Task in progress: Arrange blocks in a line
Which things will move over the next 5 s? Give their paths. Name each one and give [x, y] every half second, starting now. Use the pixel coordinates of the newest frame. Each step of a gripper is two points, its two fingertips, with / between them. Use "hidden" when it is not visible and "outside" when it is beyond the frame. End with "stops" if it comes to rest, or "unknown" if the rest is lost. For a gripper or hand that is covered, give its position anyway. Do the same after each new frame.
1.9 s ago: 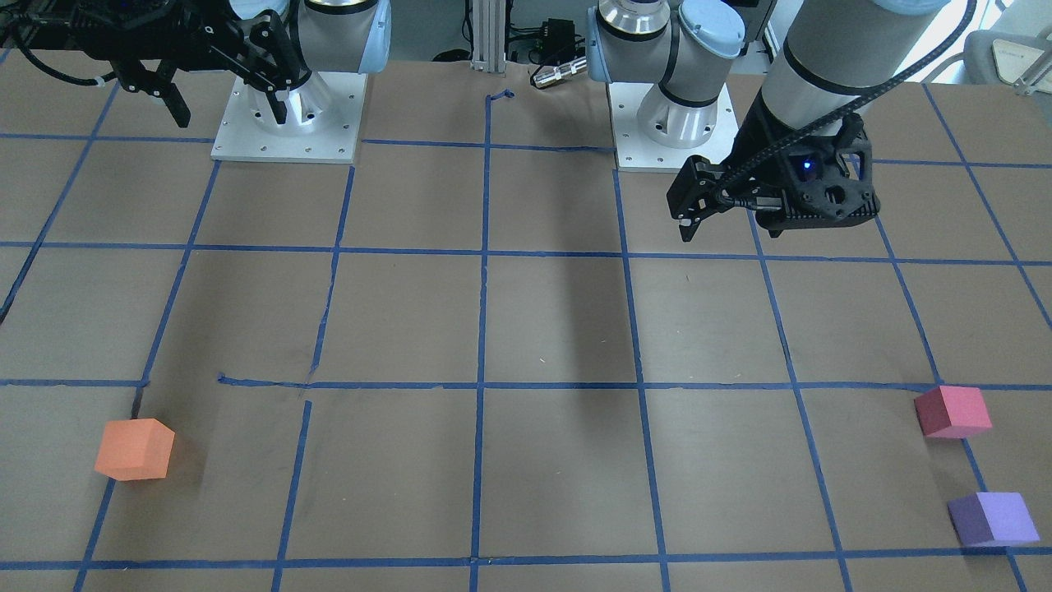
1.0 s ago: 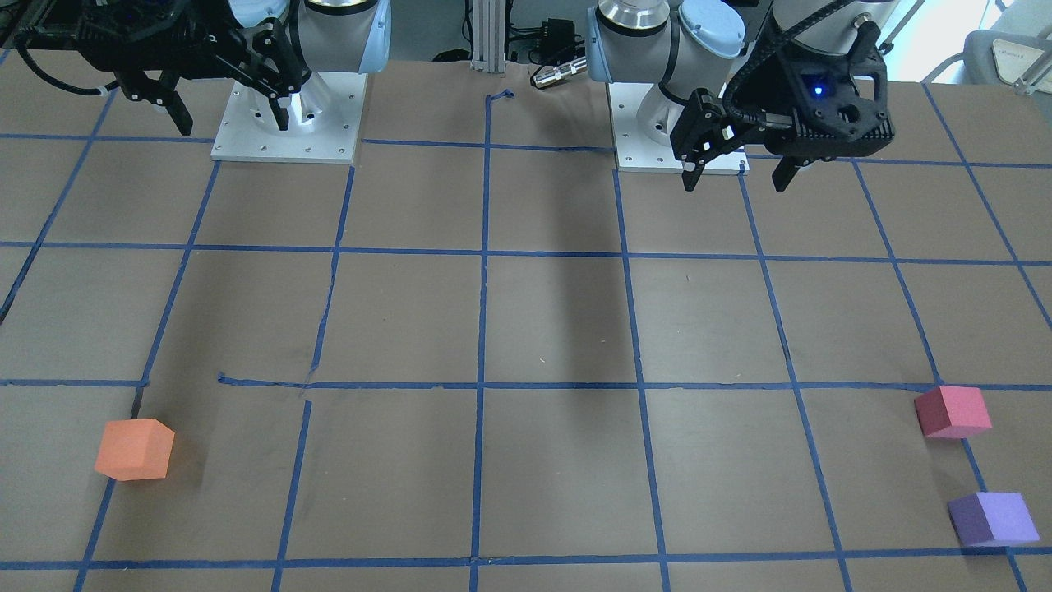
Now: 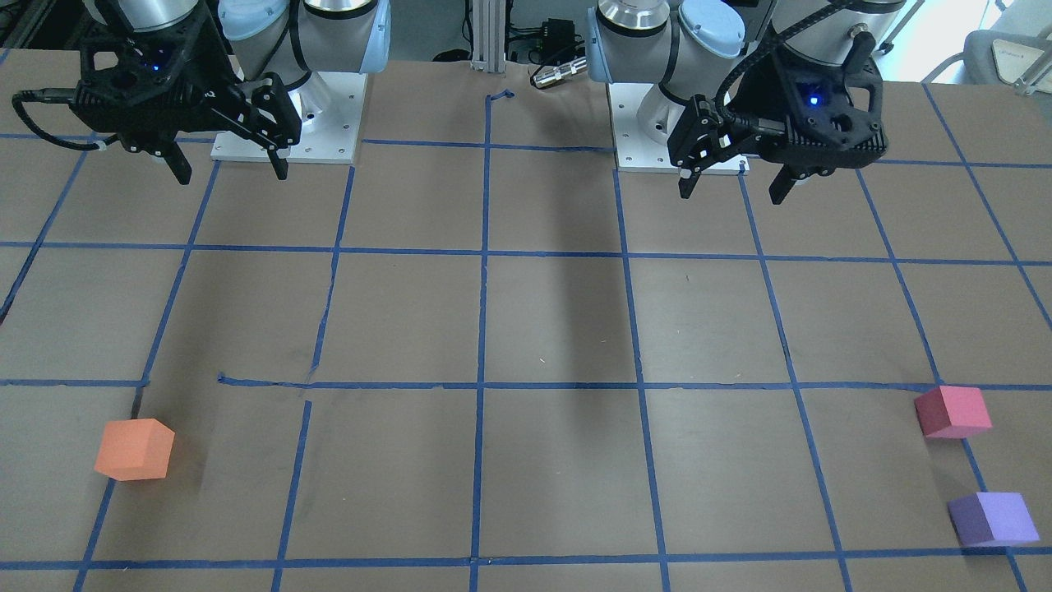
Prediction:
robot's right gripper: [281, 176]/[192, 180] [275, 185]/[186, 188] [220, 287]/[134, 284] [168, 398]/[88, 394] [152, 422]/[77, 419] [159, 437]/[88, 433] [167, 444]/[97, 441] [159, 447]/[92, 444] [139, 467]/[96, 466] [137, 464]/[94, 463] [153, 452]/[111, 451]

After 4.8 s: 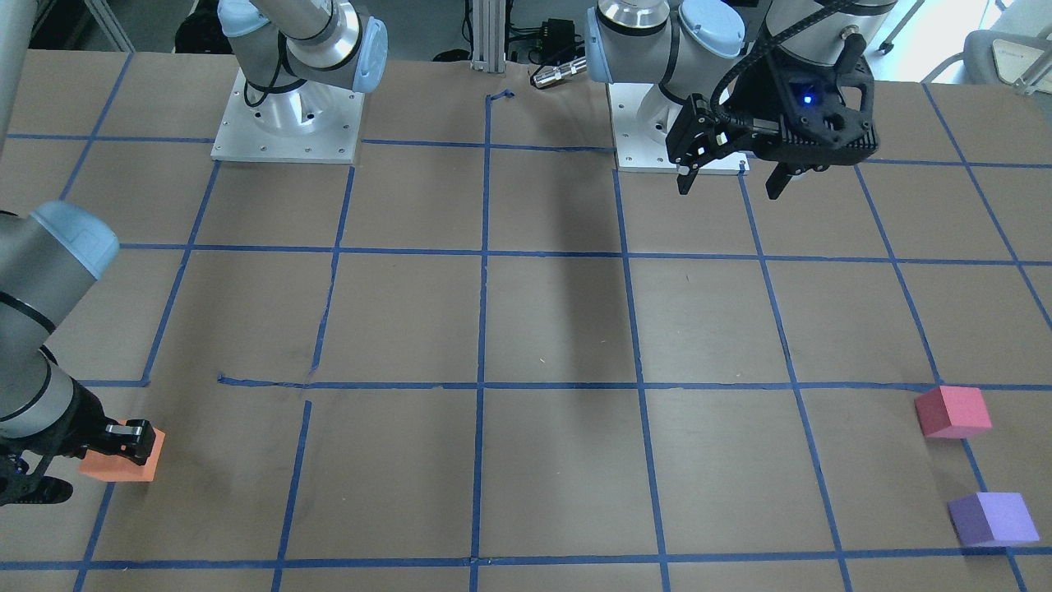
orange block: [122, 452] [189, 447] [256, 443] [327, 440] [408, 444] [473, 442] [510, 438] [529, 436] [548, 438] [559, 445] [558, 444]
robot's right gripper: [144, 456]/[101, 455] [193, 443]/[151, 441] [263, 435]/[221, 432] [346, 439]/[306, 433] [432, 443]/[392, 436] [491, 436]/[451, 429] [528, 430]/[489, 423] [553, 428]/[515, 422] [558, 432]/[520, 426] [569, 432]/[508, 423] [548, 442]/[482, 430]

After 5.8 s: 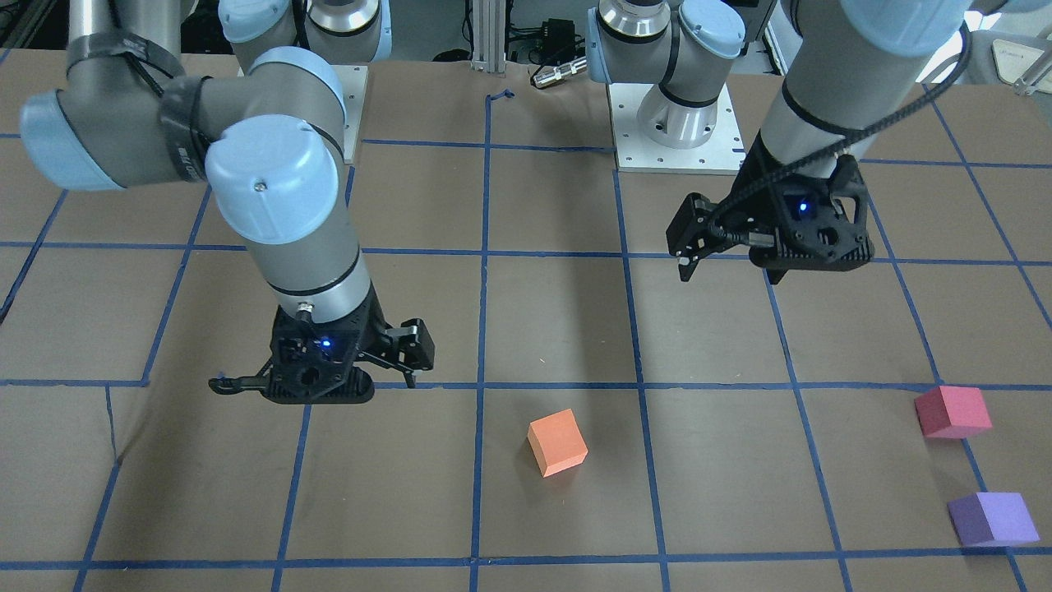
orange block: [557, 442] [557, 442] [557, 442] [557, 443] [557, 444] [559, 446] [627, 456] [700, 465] [815, 461] [930, 458] [1004, 456]
robot's left gripper: [766, 266]/[686, 263] [744, 366]/[670, 368] [677, 419]/[614, 434] [605, 432]/[546, 454] [587, 430]/[530, 453] [580, 435]/[532, 451] [581, 444]/[548, 451] [720, 467]/[685, 463] [895, 463]/[859, 458] [1008, 453]/[971, 449] [1017, 457]/[981, 455]
robot's right gripper: [411, 379]/[335, 380] [326, 299]/[247, 302] [306, 238]/[224, 239] [292, 234]/[209, 230] [287, 219]/[203, 214] [285, 205]/[201, 200] [298, 200]/[215, 198] [298, 197]/[216, 196] [296, 194]/[214, 192] stops

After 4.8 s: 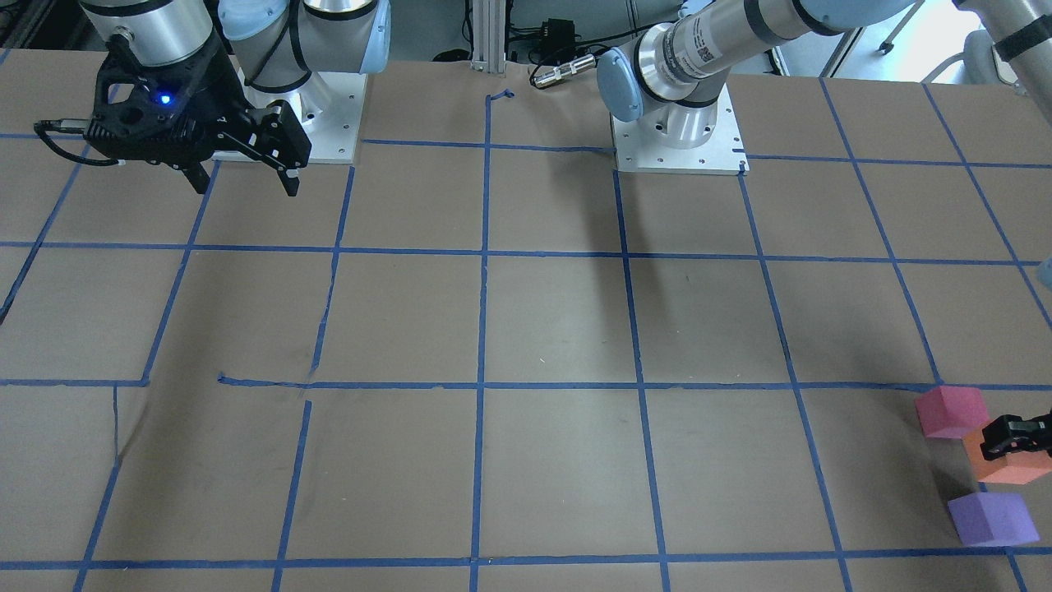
orange block: [1008, 455] [996, 457] [984, 459] [973, 461] stops
robot's left gripper: [1020, 456]/[984, 453] [1010, 459]/[976, 458] [995, 464]/[962, 463] [985, 465]/[952, 464] [977, 466]/[945, 464] [976, 467]/[944, 465] [979, 465]/[947, 463] [993, 462]/[937, 459] [1026, 465]/[962, 460] outside/[1010, 382] outside/[991, 209]

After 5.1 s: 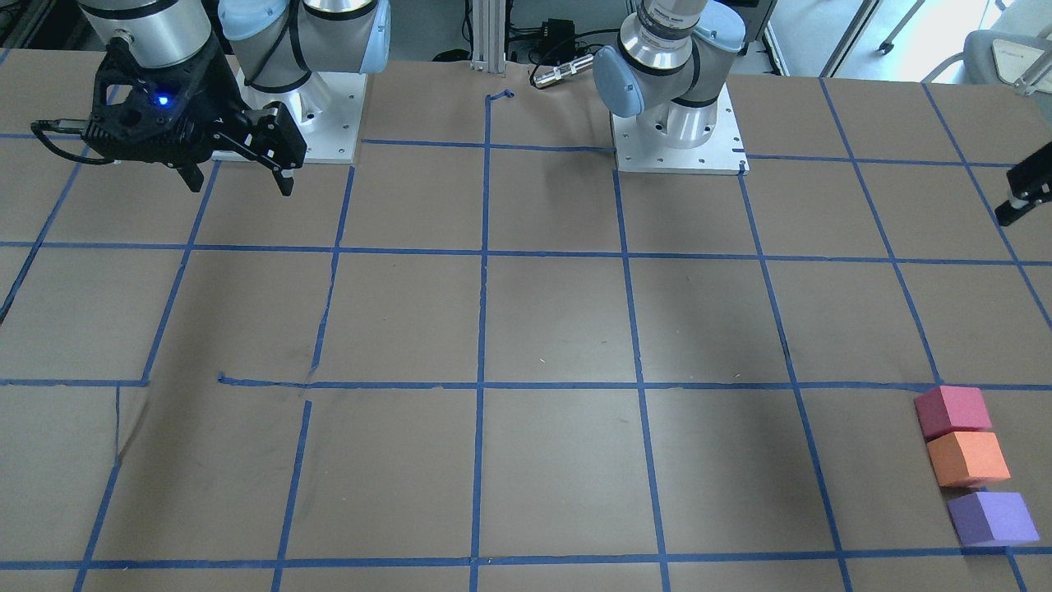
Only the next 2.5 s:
robot's left gripper: outside/[978, 190] [935, 193]/[857, 192] [765, 202]/[687, 211] [719, 213]/[640, 217] stops

